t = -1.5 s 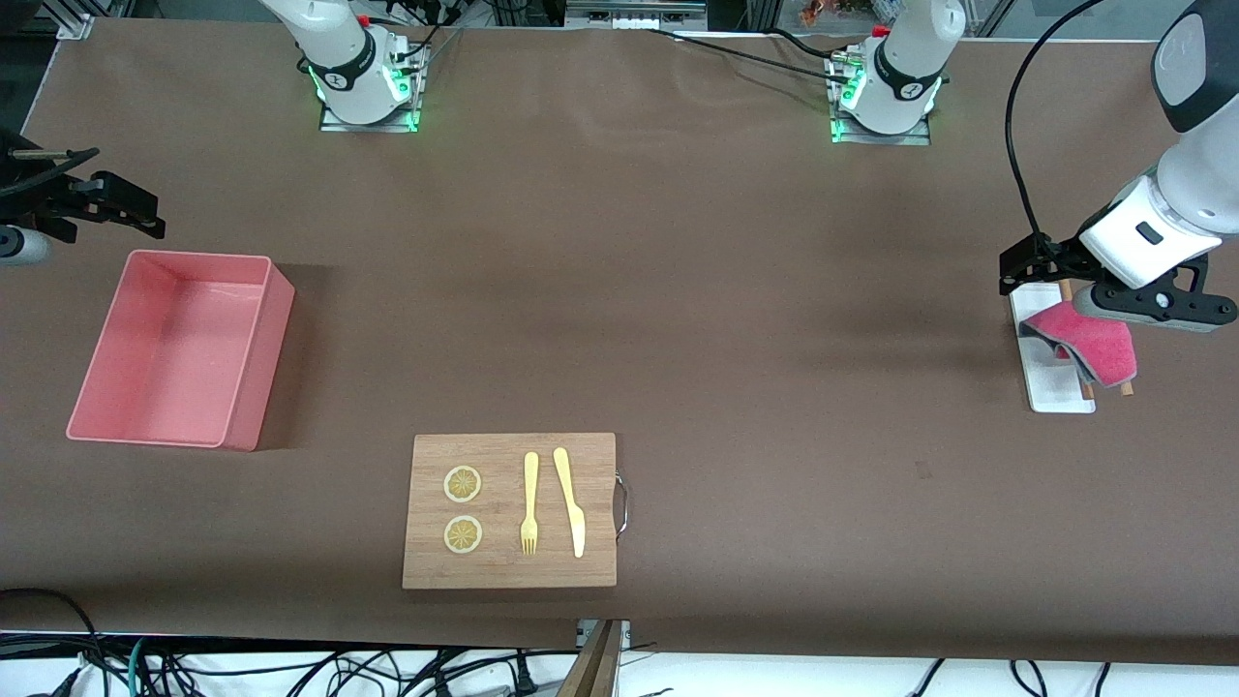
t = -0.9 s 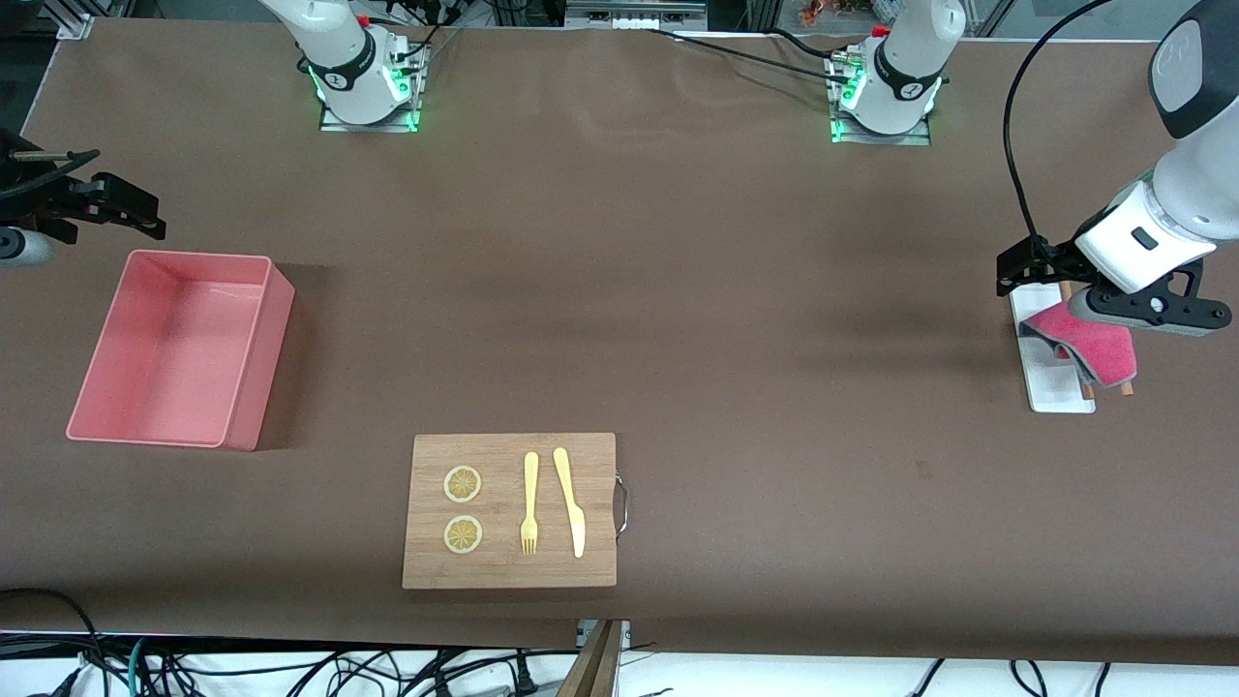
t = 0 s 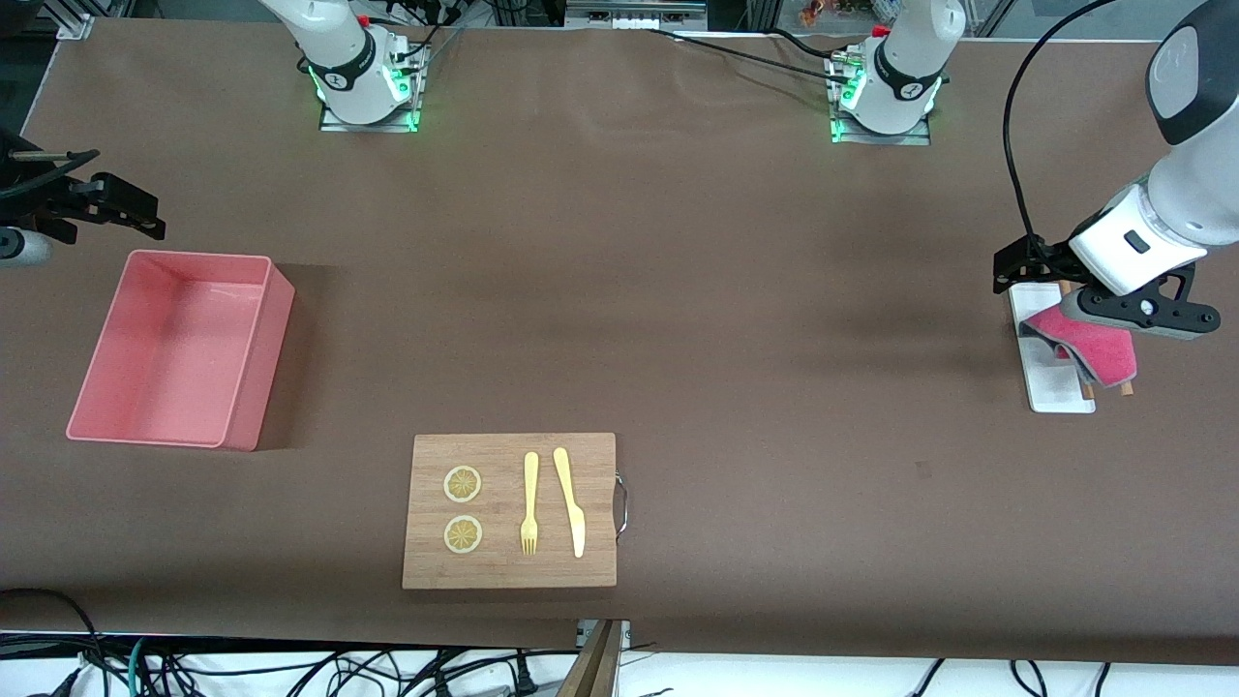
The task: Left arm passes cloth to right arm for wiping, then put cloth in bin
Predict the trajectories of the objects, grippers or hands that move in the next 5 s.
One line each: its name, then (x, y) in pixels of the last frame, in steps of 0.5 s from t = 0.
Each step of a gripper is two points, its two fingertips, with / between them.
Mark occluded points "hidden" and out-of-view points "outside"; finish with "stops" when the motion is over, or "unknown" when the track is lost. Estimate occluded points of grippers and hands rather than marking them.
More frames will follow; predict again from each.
pink and grey cloth: (1086, 341) (1086, 341) (1086, 341) (1084, 337) (1082, 335) (1081, 334) (1080, 332) (1077, 332) (1024, 336) (916, 319) (750, 332)
robot's left gripper: (998, 286)/(1071, 298) (997, 270)/(1061, 299) (1060, 288)/(1106, 333) (1086, 334)/(1110, 389) (1098, 337)/(1118, 391) (1093, 338)/(1109, 385) (1093, 356)/(1097, 369) (1091, 360)/(1093, 365) (1067, 329)/(1069, 333) (961, 294)/(964, 298) (772, 309)/(775, 312)
robot's right gripper: (79, 237)/(160, 233) (79, 237)/(160, 233) (79, 238)/(160, 233) (79, 238)/(159, 234) (79, 238)/(159, 234) (79, 238)/(159, 234) (90, 251)/(168, 248) (89, 257)/(166, 254) (127, 274)/(198, 277) (220, 306)/(273, 324) (347, 326)/(390, 360)

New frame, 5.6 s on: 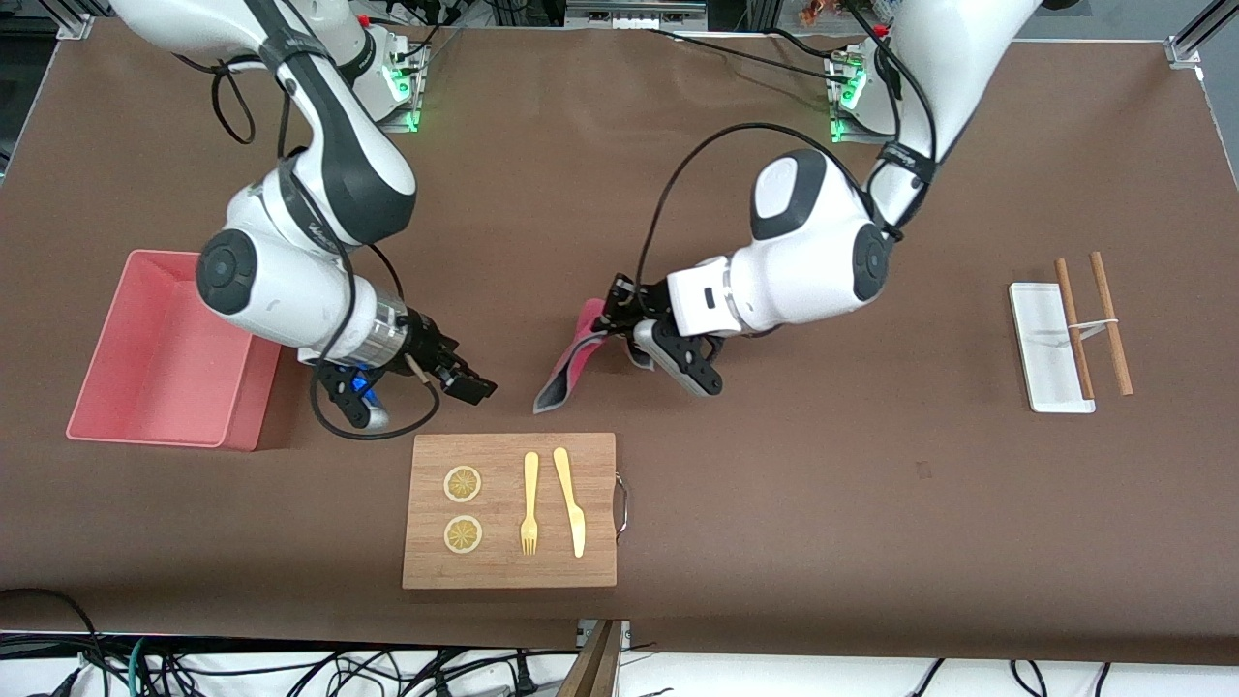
pink and grey cloth: (577, 354) (558, 354) (556, 351) (552, 342) (544, 324) (545, 342) stops
robot's left gripper: (594, 324)/(598, 327) (568, 320)/(571, 323) (566, 318)/(569, 321) (558, 314)/(561, 317) stops
robot's right gripper: (454, 350)/(489, 389) (471, 360)/(505, 398) (486, 375)/(519, 412) (498, 376)/(531, 412) (518, 359)/(545, 385) (483, 367)/(513, 401) (489, 357)/(522, 391) (482, 362)/(515, 397) (481, 365)/(514, 401) (494, 362)/(529, 397) (518, 360)/(544, 385)

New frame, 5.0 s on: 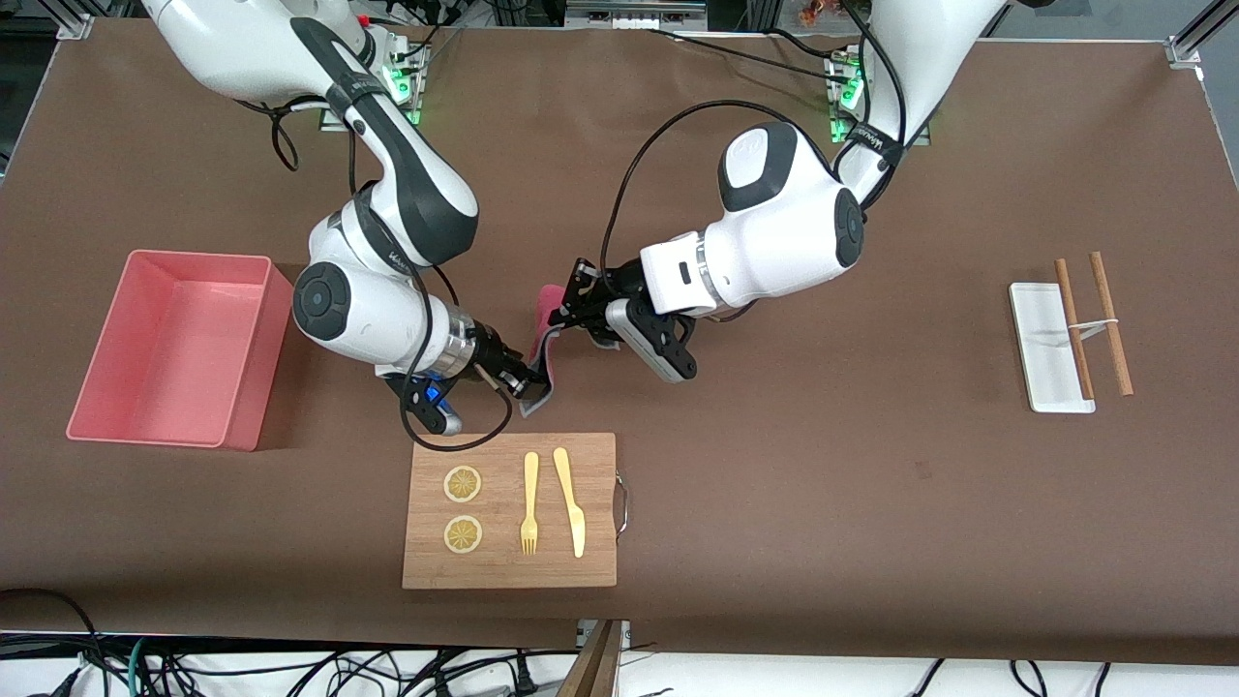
pink and grey cloth: (546, 343) (542, 350) (531, 374) (542, 355) (555, 329) (560, 338) (508, 352) (433, 364) (379, 373) (387, 380) (443, 373)
robot's left gripper: (551, 317)/(553, 320) (547, 313)/(558, 324) (548, 305)/(591, 346) (673, 313)/(716, 358) (801, 312)/(852, 355) (910, 278)/(976, 315) (1019, 304)/(1100, 326) (1001, 257)/(1077, 271) stops
robot's right gripper: (516, 360)/(544, 386) (532, 372)/(533, 373) (531, 371)/(532, 372) (535, 336)/(536, 337) (570, 305)/(571, 306) (548, 337)/(549, 338) (468, 362)/(469, 362) (392, 363)/(393, 363) (326, 367)/(327, 367) (385, 363)/(386, 364) (490, 366)/(491, 366)

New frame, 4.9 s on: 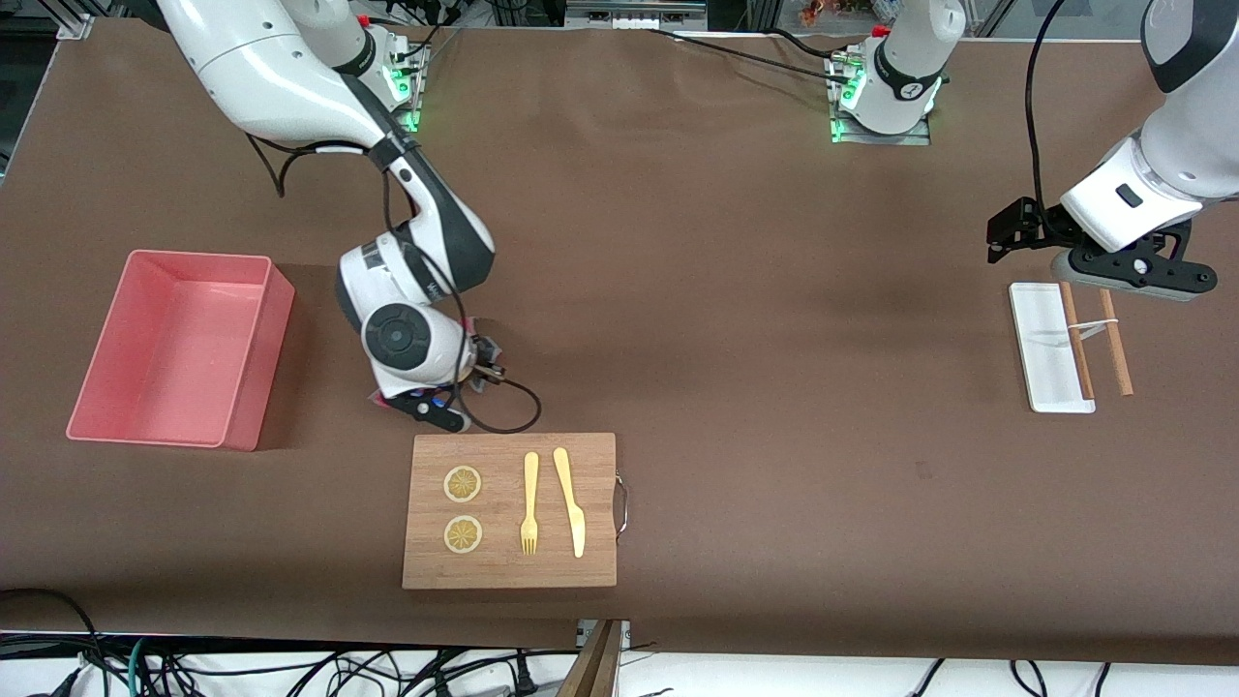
pink and grey cloth: (430, 374) (496, 370) (520, 361) (448, 353) (373, 357) (236, 300) (137, 284) (156, 307) (176, 330) (188, 345) (188, 346)
robot's left gripper: (993, 256)/(1068, 269) (991, 256)/(1066, 269) (984, 254)/(1059, 269) (977, 253)/(1053, 269) (977, 253)/(1053, 269) (977, 253)/(1052, 269) (977, 253)/(1052, 269) (977, 253)/(1052, 269) (973, 252)/(1048, 268) stops
robot's right gripper: (471, 366)/(472, 366) (544, 365)/(545, 365) (549, 349)/(550, 350) (428, 342)/(429, 342) (334, 352)/(335, 352) (169, 286)/(170, 286) (101, 271)/(102, 271) (162, 321)/(163, 321) (132, 342)/(170, 339) (43, 255)/(115, 260) (49, 226)/(128, 228)

